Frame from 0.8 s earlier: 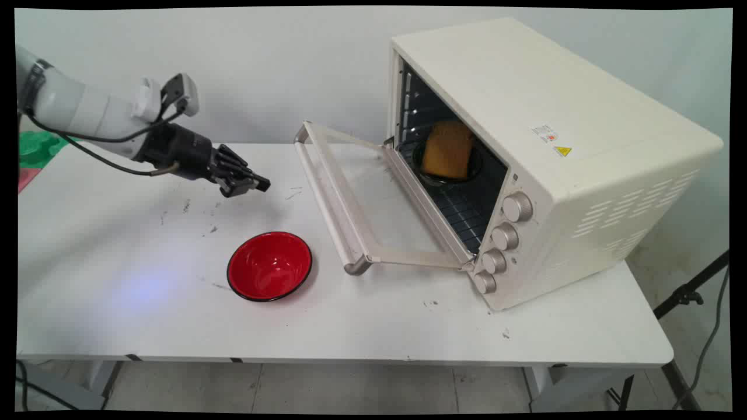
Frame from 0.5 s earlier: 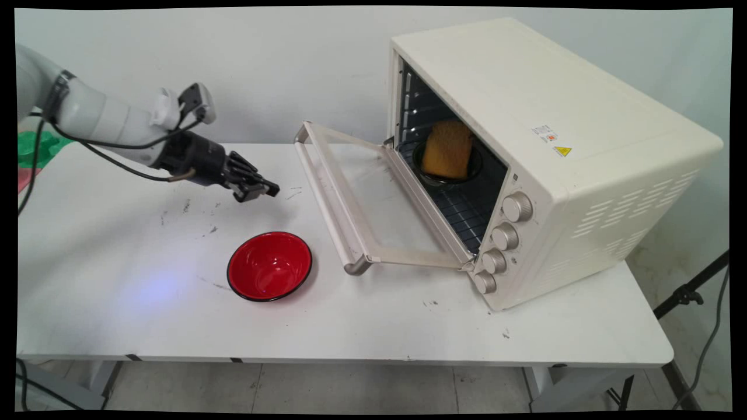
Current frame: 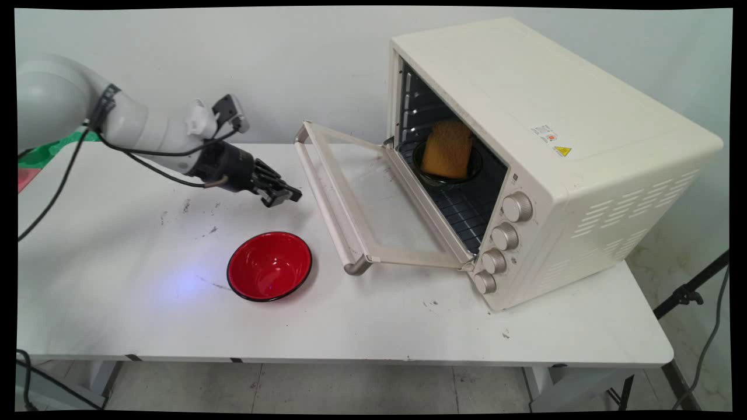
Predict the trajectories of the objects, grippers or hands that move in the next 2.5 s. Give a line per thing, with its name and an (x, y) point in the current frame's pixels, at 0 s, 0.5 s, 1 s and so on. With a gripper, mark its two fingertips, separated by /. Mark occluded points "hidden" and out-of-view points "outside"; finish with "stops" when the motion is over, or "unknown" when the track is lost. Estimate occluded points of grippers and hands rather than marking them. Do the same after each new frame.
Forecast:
glass oven door: (377, 197) (377, 197) (380, 193) (385, 188) (393, 176) (414, 163)
robot gripper: (296, 199)/(300, 194) (317, 204)/(321, 198) (329, 199)/(332, 193) (339, 189)/(341, 183) (345, 168)/(348, 162) (352, 149)/(356, 142)

